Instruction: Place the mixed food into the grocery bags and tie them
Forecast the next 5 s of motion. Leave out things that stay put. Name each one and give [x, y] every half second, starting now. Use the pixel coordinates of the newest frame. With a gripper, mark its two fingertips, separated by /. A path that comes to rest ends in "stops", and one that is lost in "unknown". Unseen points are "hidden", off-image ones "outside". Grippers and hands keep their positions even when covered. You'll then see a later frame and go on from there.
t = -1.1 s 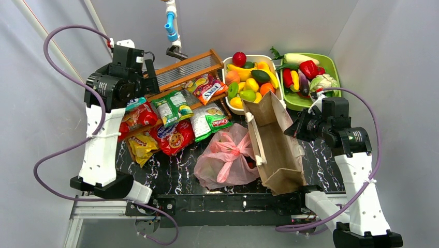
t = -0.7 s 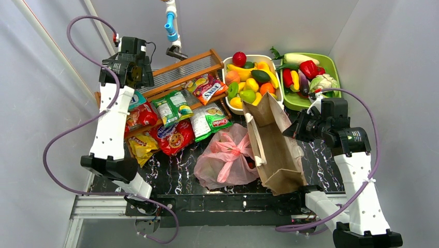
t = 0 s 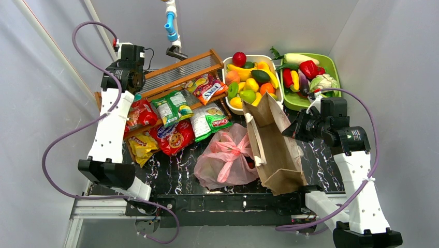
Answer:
teal snack packet: [132, 99] [130, 97] [145, 87] [176, 82] [222, 98] [258, 115] [258, 118] [259, 123] [269, 136] [277, 144] [277, 144]
robot's left gripper: [124, 88]/[129, 87] [127, 86]/[129, 86] [146, 79]/[147, 79] [182, 78]/[183, 77] [232, 91]/[233, 91] [262, 114]/[263, 113] [260, 113]/[261, 113] [259, 117]/[268, 111] [256, 116]/[273, 106] [246, 104]/[265, 97] [218, 100]/[239, 96]

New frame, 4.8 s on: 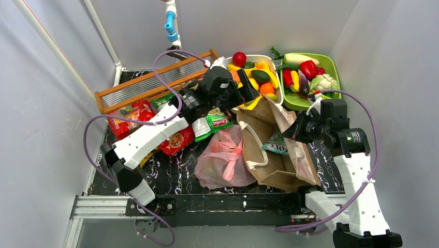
robot's left gripper: [241, 101]/[260, 95] [210, 98]/[232, 95] [175, 102]/[200, 99] [133, 120]/[157, 111] [126, 139]/[147, 125] [129, 138]/[146, 121] [130, 139]/[142, 119] [129, 133]/[137, 116] [128, 130]/[136, 115] [130, 122]/[131, 120] [132, 127]/[132, 127]

